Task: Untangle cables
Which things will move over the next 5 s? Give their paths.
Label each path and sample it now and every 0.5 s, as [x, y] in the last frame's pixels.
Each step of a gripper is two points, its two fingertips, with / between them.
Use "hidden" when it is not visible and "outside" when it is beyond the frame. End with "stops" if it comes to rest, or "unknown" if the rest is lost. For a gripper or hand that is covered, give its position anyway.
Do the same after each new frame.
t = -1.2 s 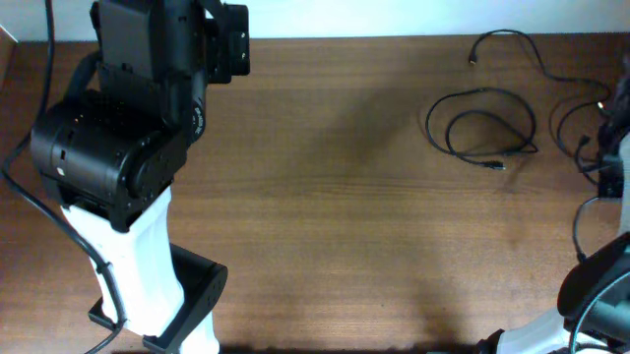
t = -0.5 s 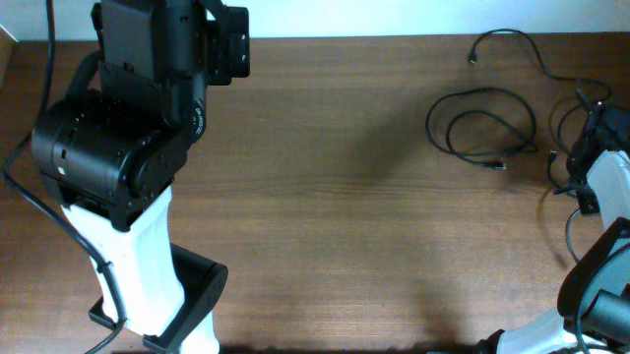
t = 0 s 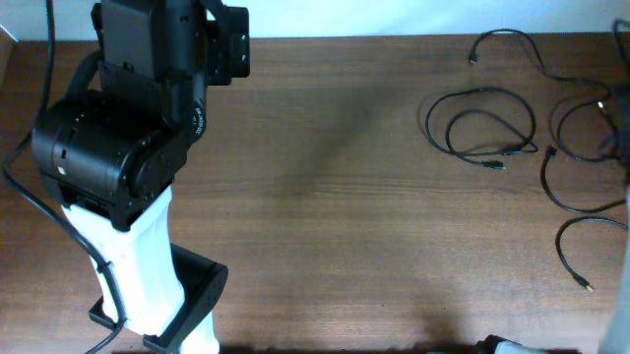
robot's left gripper: [140, 12]/[225, 15] [140, 14]/[225, 17] [140, 15]/[225, 18] [141, 14]/[226, 17] [141, 15]/[226, 18] [141, 15]/[226, 18] [141, 15]/[226, 18] [102, 31]/[198, 29] [142, 193]/[205, 189] [168, 217]/[220, 213] [165, 220]/[217, 214]
robot's right gripper: outside outside outside [548, 177]/[580, 193] [520, 196]/[548, 211] [482, 210]/[535, 216] stops

